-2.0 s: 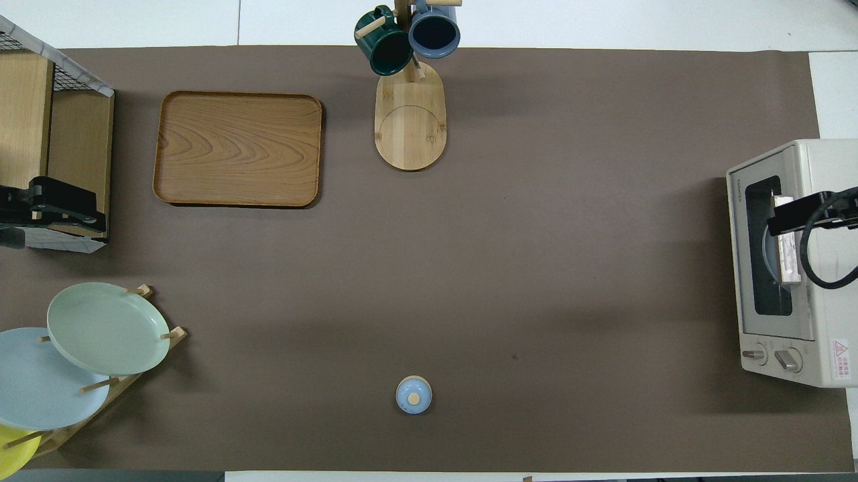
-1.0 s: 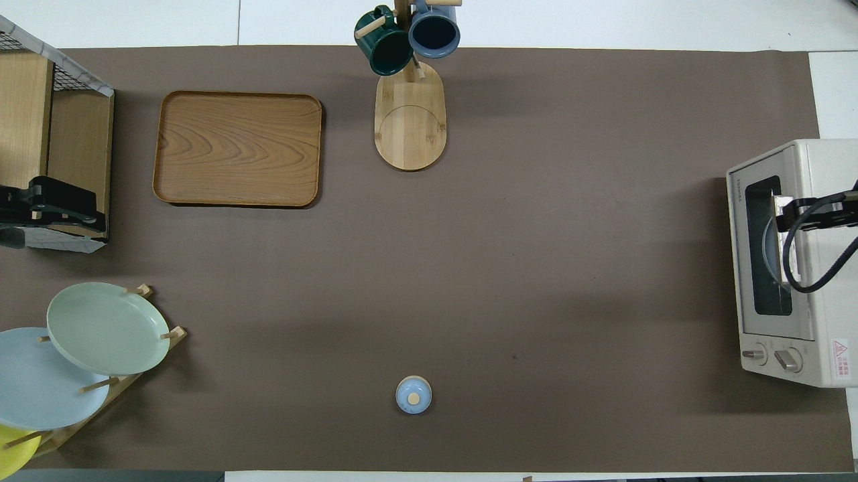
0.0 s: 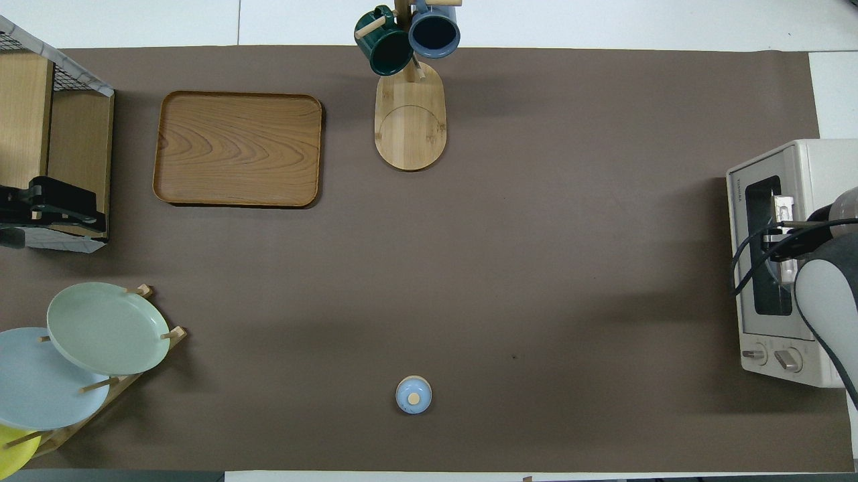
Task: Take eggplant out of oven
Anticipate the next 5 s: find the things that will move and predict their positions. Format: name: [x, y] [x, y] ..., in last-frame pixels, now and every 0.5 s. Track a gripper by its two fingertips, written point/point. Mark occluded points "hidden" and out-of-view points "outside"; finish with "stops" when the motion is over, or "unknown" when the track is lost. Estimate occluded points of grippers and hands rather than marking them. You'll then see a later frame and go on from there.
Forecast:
toaster oven door: [771, 242] [771, 242] [768, 242] [724, 245] [699, 250] stops
robot's left gripper: [95, 222]/[18, 238] [95, 219]/[18, 235] [94, 207]/[17, 218] [123, 191]/[54, 191] [176, 179]/[118, 174] [178, 179]/[122, 172] [178, 177]/[122, 171] stops
robot's right gripper: [776, 254]/[776, 254] [787, 256]/[787, 256] [785, 258]/[785, 258] [696, 254]/[696, 254] [641, 252]/[641, 252] [639, 237]/[635, 237] [677, 244]/[657, 243] [720, 247]/[699, 246] [717, 248]/[697, 249] [707, 251]/[705, 252] [654, 250]/[652, 250]

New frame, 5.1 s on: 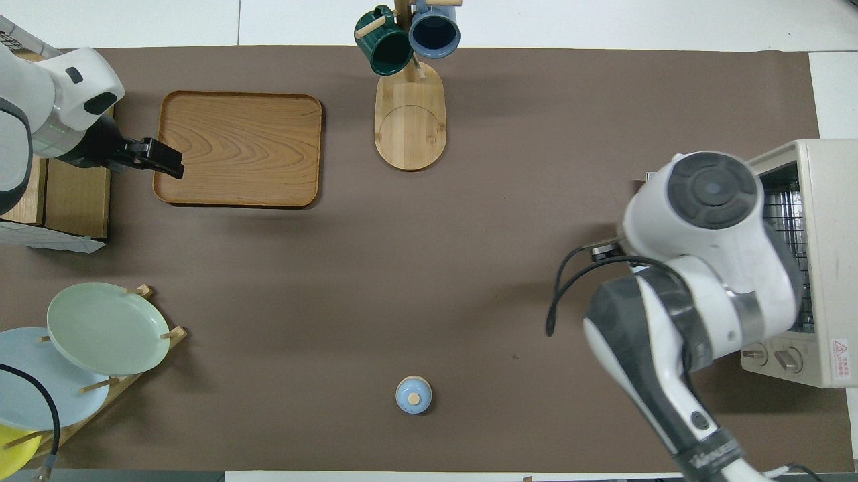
toaster oven door: [694, 252] [694, 252] [694, 252] [694, 252] [694, 252] [694, 252] [694, 252] [694, 252] [694, 252] [695, 251] [725, 246]
light blue plate: hidden [535, 263] [440, 271] [415, 272] stops
dark purple eggplant: hidden [541, 255] [451, 265] [424, 272] [408, 272] [424, 274] [424, 274] [424, 274] [424, 274] [423, 275] [410, 270]
robot's left gripper: [175, 169]/[119, 165] [149, 162]/[92, 160] [136, 160]/[79, 160] [131, 159]/[73, 159] [131, 156]/[74, 156] [251, 169]/[195, 167] [377, 224]/[324, 215] [437, 263]/[388, 252] [443, 266]/[398, 255] [437, 268]/[398, 259] [417, 259]/[400, 256]
robot's right gripper: [619, 254]/[618, 254] [486, 273]/[484, 274] [379, 263]/[378, 263] [363, 271]/[361, 271] [403, 246]/[388, 246] [561, 200]/[561, 200] [619, 231]/[618, 231] [624, 243]/[624, 243] [639, 242]/[638, 242] [649, 237]/[648, 237] [716, 226]/[716, 226]

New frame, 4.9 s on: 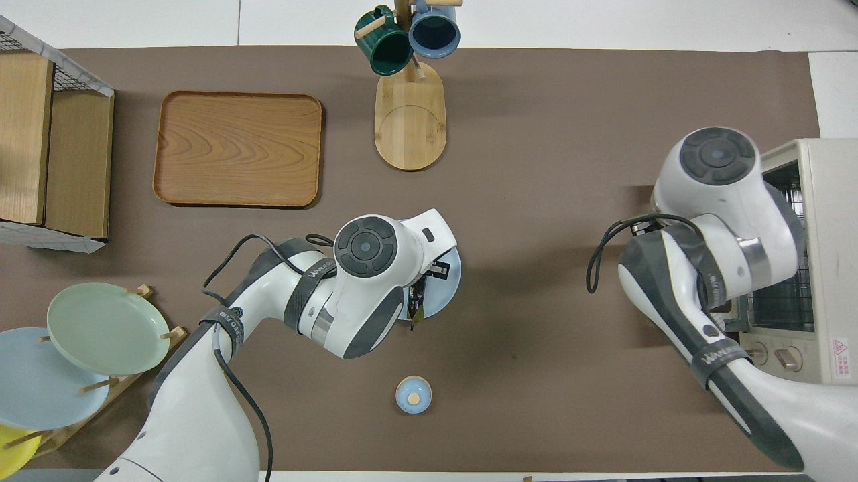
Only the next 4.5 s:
toaster oven door: [706, 248] [771, 242] stops
dark purple eggplant: [420, 277] [380, 245] [290, 171] [267, 158] [239, 142] [243, 146] stops
robot's left gripper: [422, 262]/[405, 258] [392, 234]/[374, 232] [302, 165]/[283, 168] [236, 146]/[218, 148] [244, 135]/[227, 137] [249, 134]/[214, 138] [184, 127]/[129, 136] [124, 185]/[57, 196] [137, 219]/[69, 229] [124, 226]/[53, 235]
robot's right gripper: [696, 228]/[695, 228] [778, 223]/[778, 224] [811, 209]/[808, 209] [841, 215]/[784, 222] [829, 218]/[756, 228] [842, 228]/[768, 235] [850, 228]/[773, 226] outside/[785, 226] stops

